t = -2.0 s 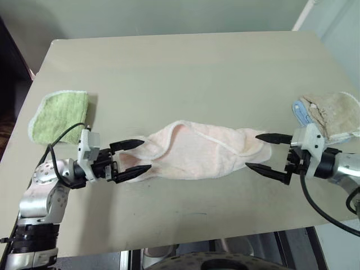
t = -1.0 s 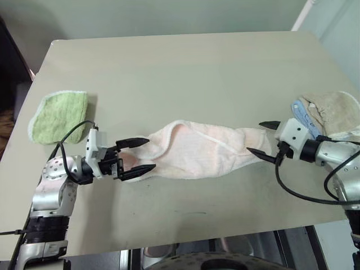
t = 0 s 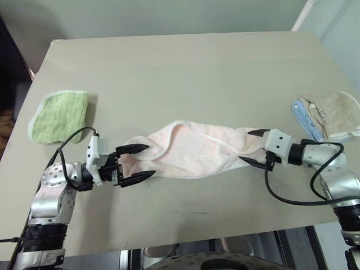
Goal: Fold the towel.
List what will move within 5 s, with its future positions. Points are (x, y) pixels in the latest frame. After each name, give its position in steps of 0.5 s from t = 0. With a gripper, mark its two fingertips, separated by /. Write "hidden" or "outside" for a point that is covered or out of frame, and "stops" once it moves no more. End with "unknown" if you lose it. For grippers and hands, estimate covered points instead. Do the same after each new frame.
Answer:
pale pink towel: (195, 152) (196, 150) (196, 150) (196, 150) (196, 150) (196, 150) (198, 148) (209, 132) (217, 114) stops
left gripper: (149, 147)/(156, 172) (149, 147)/(156, 172) (149, 147)/(156, 172) (150, 146)/(157, 171) (151, 147)/(158, 172) (152, 145)/(159, 170) (147, 134)/(156, 159) (152, 133)/(161, 158) (161, 138)/(168, 163) (176, 131)/(183, 156) (174, 127)/(180, 152)
right gripper: (247, 133)/(238, 157) (250, 128)/(241, 152) (258, 127)/(250, 151) (258, 121)/(251, 147) (248, 127)/(243, 153) (244, 135)/(245, 145) (252, 121)/(251, 125) (265, 64)/(262, 69) (280, 32)/(276, 38) (280, 34)/(276, 40) (281, 37)/(277, 43)

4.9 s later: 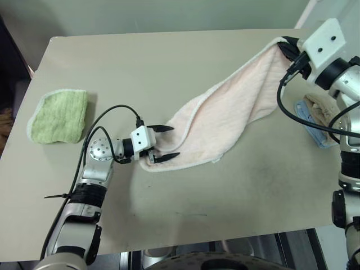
pale pink towel: (217, 115) (217, 115) (218, 116) (217, 110) (211, 76) (204, 32) (196, 63) (190, 104) (184, 132) (179, 152) (178, 150)
left gripper: (174, 128)/(181, 153) (172, 124)/(179, 148) (171, 131)/(174, 139) (163, 118)/(162, 121) (134, 53)/(134, 56) outside (119, 54)/(119, 57) (117, 84)/(117, 86) (110, 126)/(110, 128) (104, 161)/(104, 163) (107, 151)/(107, 152)
right gripper: (281, 37)/(277, 43) (281, 37)/(277, 43) (281, 40)/(277, 46) (285, 39)/(281, 45) (301, 28)/(298, 33) outside (280, 64)/(277, 68) (278, 103)/(274, 107) (273, 137)/(269, 141) (268, 160)/(265, 164) (262, 141)/(259, 145)

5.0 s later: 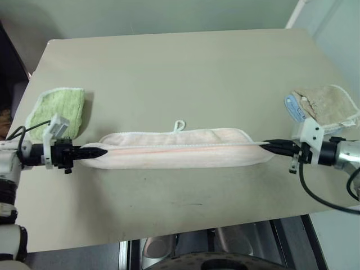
pale pink towel: (178, 150) (177, 146) (177, 145) (177, 145) (177, 145) (177, 145) (177, 145) (176, 146) (180, 147) (195, 147) (207, 148)
left gripper: (107, 151)/(107, 152) (113, 135)/(114, 137) (112, 128)/(120, 136) (99, 105)/(109, 113) (140, 113)/(146, 130) (170, 132)/(174, 153) (182, 133)/(186, 156) (182, 132)/(186, 156) (173, 133)/(178, 155) (158, 120)/(169, 138) (144, 103)/(152, 114)
right gripper: (262, 141)/(259, 145) (252, 127)/(249, 132) (251, 118)/(243, 132) (265, 111)/(252, 124) (261, 141)/(257, 139) (257, 161)/(255, 151) (257, 157)/(253, 142) (254, 157)/(249, 144) (256, 153)/(254, 148) (274, 154)/(272, 152) (286, 154)/(284, 152)

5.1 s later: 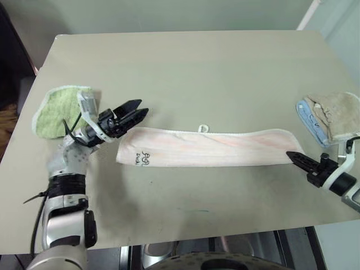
pale pink towel: (209, 148) (207, 145) (184, 148) (180, 149) stops
left gripper: (142, 100)/(148, 109) (159, 100)/(163, 108) (168, 105)/(172, 113) (169, 109)/(174, 119) (169, 110)/(175, 120) (181, 112)/(185, 123) (209, 121)/(210, 127) (229, 136)/(229, 138) (208, 144)/(208, 145) (199, 156)/(199, 158) (192, 170)/(192, 172)
right gripper: (287, 154)/(286, 152) (273, 139)/(271, 137) (225, 146)/(224, 145) (201, 153)/(199, 153) (200, 145)/(194, 155) (218, 122)/(209, 136) (226, 135)/(225, 136) (234, 123)/(234, 125) (223, 122)/(222, 123) (214, 134)/(213, 136) (210, 147)/(210, 148)

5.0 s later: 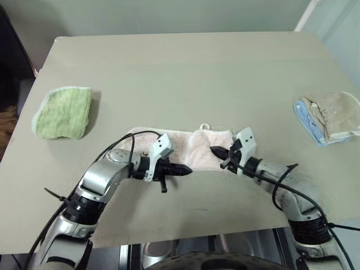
pale pink towel: (179, 150) (179, 149) (178, 150) (176, 153) (174, 154) (174, 155) (172, 154) (172, 153) (174, 152) stops
left gripper: (192, 170)/(192, 172) (200, 144)/(200, 146) (212, 140)/(212, 142) (210, 155)/(210, 156) (184, 124)/(188, 134) (121, 130)/(126, 128) (103, 171)/(111, 163) (106, 171)/(114, 160) (114, 166)/(121, 155) (125, 161)/(130, 152) (131, 151)/(133, 149)
right gripper: (210, 147)/(210, 148) (214, 128)/(213, 130) (221, 119)/(220, 121) (215, 133)/(215, 135) (223, 111)/(219, 115) (206, 132)/(196, 150) (196, 128)/(186, 146) (197, 126)/(186, 143) (200, 126)/(187, 141) (201, 125)/(188, 140) (207, 126)/(194, 141)

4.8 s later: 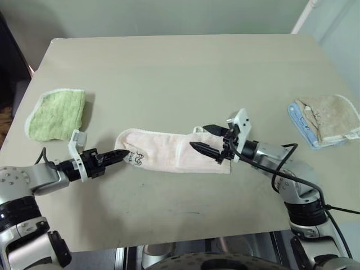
pale pink towel: (174, 152) (177, 150) (191, 150) (201, 152) (206, 154) (207, 154) (208, 155) (209, 155) stops
left gripper: (128, 154)/(130, 151) (136, 147)/(137, 146) (169, 145)/(170, 144) (206, 153)/(207, 153) (223, 156)/(226, 156) (204, 132)/(208, 137) (198, 133)/(200, 137) (209, 153)/(209, 155) (213, 161)/(213, 163) (193, 145)/(198, 151) (178, 143)/(183, 146)
right gripper: (202, 127)/(190, 142) (214, 125)/(201, 140) (229, 123)/(214, 137) (240, 120)/(224, 134) (245, 119)/(228, 132) (236, 119)/(224, 128) (220, 122)/(216, 126) (211, 132)/(210, 133) (212, 133)/(209, 136) (220, 127)/(211, 140) (221, 128)/(208, 146)

